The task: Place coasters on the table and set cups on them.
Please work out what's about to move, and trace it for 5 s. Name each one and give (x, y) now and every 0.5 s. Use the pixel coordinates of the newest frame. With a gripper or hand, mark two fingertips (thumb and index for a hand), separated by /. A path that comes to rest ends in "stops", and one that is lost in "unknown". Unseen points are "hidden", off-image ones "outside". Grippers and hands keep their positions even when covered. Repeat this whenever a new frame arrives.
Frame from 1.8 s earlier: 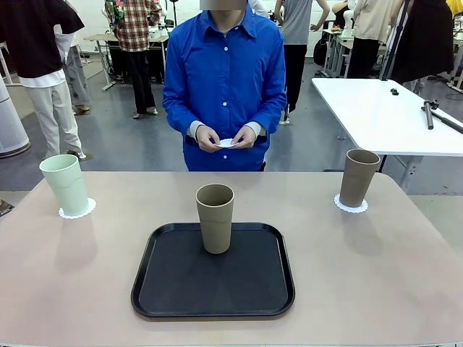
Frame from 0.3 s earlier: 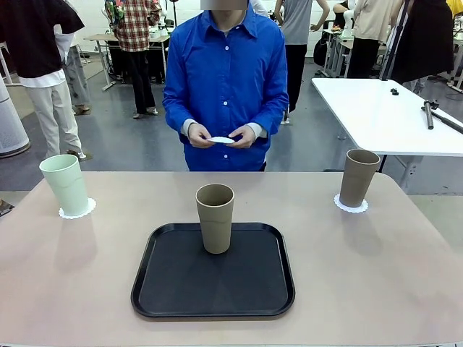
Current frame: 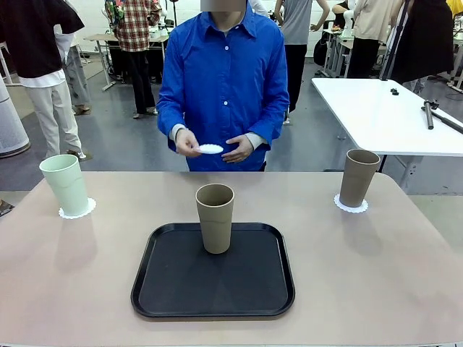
white paper coaster: (208, 149) (211, 193) (211, 199) stops
hand on the left: (198, 147)/(200, 153) (200, 188)/(197, 194) (204, 187)/(198, 189) outside outside outside outside outside outside outside outside
hand on the right: (226, 142)/(222, 155) (229, 141)/(224, 155) (226, 140)/(221, 155) (216, 145)/(212, 160) (212, 151)/(209, 164) (211, 153)/(208, 166) outside outside outside outside outside
robot's right gripper: outside outside outside outside outside outside (448, 157)/(450, 139) (392, 128)/(382, 129) (338, 178)/(332, 194) (331, 200)/(326, 217) (332, 197)/(327, 214)

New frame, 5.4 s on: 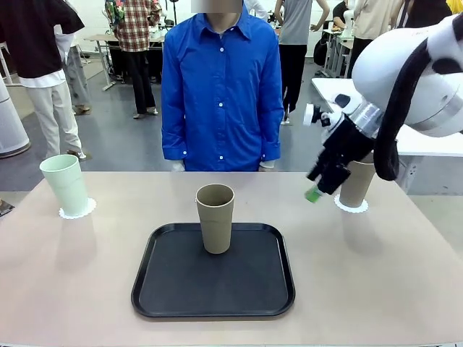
robot's right gripper: (311, 180)/(309, 199) (267, 155)/(265, 177) (265, 187)/(268, 207) (264, 197)/(268, 218) (266, 195)/(269, 217) (262, 205)/(266, 226) (251, 204)/(253, 225) (243, 207)/(244, 227) (239, 212)/(239, 231) (230, 214)/(230, 233) (224, 216)/(225, 234)

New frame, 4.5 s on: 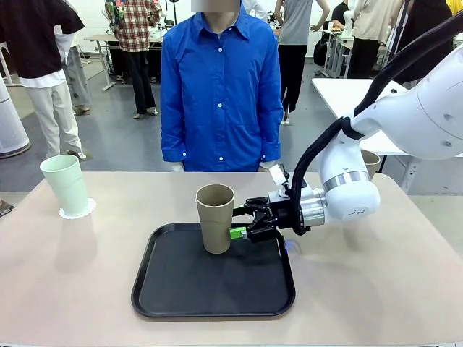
brown cup: (216, 218) (216, 218) (215, 218) (213, 219) (212, 219) (211, 219) (211, 189) (199, 147) (194, 133) (207, 140) (213, 144)
robot's right gripper: (230, 214)/(230, 233) (224, 216)/(225, 234) (218, 220)/(219, 239) (211, 225)/(214, 244) (203, 227)/(205, 244) (201, 227)/(203, 243) (203, 204)/(202, 219) (190, 150)/(187, 165) (187, 147)/(184, 162) (193, 150)/(190, 164) (212, 158)/(212, 169)

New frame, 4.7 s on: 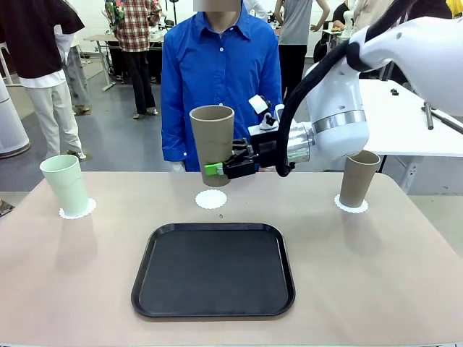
brown cup: (213, 145) (213, 143) (212, 141) (212, 141) (212, 149) (211, 160) (210, 166) (210, 170) (210, 173) stops
robot's right gripper: (204, 157)/(203, 169) (212, 153)/(211, 164) (204, 150)/(202, 160) (205, 149)/(203, 160) (206, 161)/(205, 171) (204, 168)/(203, 178) (203, 173)/(202, 184) (203, 178)/(202, 188) (203, 181)/(202, 191) stops

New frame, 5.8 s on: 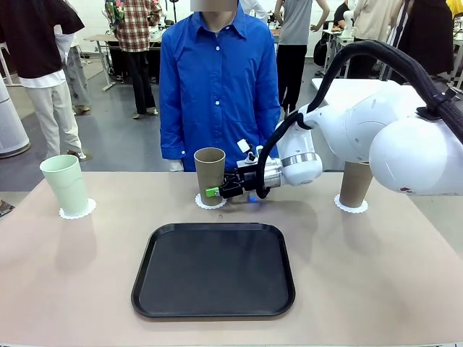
robot's right gripper: (206, 181)/(206, 192) (207, 182)/(208, 193) (212, 181)/(213, 192) (224, 174)/(225, 185) (246, 172)/(244, 182) (282, 164)/(267, 171) (276, 148)/(252, 152) (277, 146)/(253, 151) (277, 145)/(253, 150) (276, 145)/(253, 150) (352, 149)/(320, 153)

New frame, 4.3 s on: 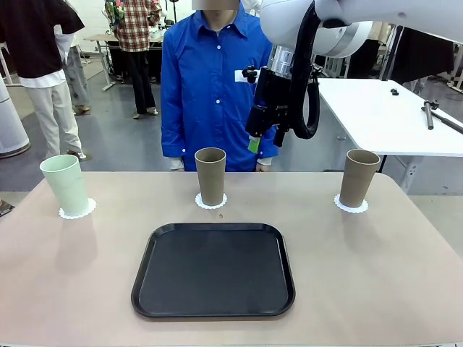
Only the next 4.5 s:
robot's right gripper: (277, 145)/(253, 150) (304, 141)/(276, 145) (404, 172)/(366, 175) (411, 182)/(373, 183) (402, 180)/(372, 169) (440, 172)/(443, 137) (451, 187)/outside (442, 193)/(455, 156) stops

